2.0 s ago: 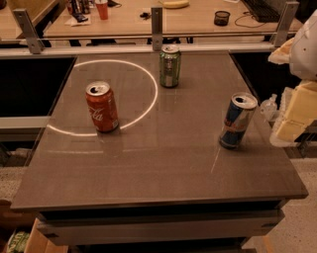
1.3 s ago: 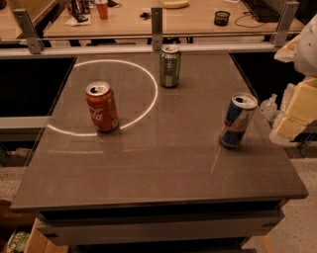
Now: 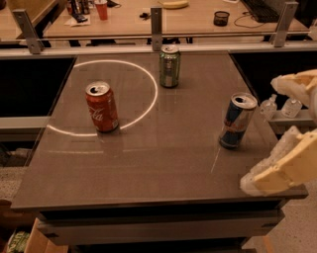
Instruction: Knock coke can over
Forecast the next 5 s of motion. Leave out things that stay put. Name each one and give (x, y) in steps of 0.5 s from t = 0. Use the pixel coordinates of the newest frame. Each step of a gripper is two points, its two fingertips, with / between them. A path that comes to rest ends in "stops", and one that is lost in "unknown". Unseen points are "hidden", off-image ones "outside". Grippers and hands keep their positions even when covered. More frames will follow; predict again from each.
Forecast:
robot gripper: (244, 186)/(273, 83) (217, 221)/(253, 122) (204, 234)/(242, 138) (194, 229)/(234, 136) (164, 212)/(210, 127) (143, 193)/(192, 117) (121, 174)/(174, 108) (103, 159)/(159, 99) (82, 150)/(140, 91) (78, 145)/(134, 89) (86, 134)/(137, 83)

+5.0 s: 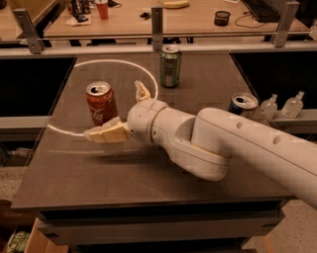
red coke can: (102, 107) (102, 107) (102, 107) (102, 107) (101, 107) (95, 95) (90, 80) (85, 59) (88, 49) (96, 52) (106, 70)
robot gripper: (86, 134)/(137, 83) (91, 129)/(139, 80) (85, 130)/(134, 85) (86, 122)/(116, 94) (87, 119)/(107, 100) (81, 109)/(104, 88) (77, 98)/(101, 73) (74, 81)/(98, 52) (85, 75)/(97, 38) (103, 79)/(99, 37) (117, 90)/(100, 54)

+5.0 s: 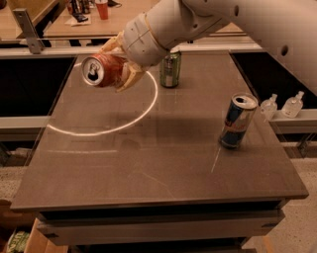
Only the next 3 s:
red coke can: (106, 70) (113, 79) (118, 87) (122, 100) (126, 115) (125, 123) (124, 124)
robot gripper: (117, 90)/(100, 54) (127, 95)/(104, 65) (133, 100)/(107, 74) (139, 111)/(112, 88) (143, 124)/(117, 101) (142, 131)/(117, 109) (141, 132)/(117, 110)

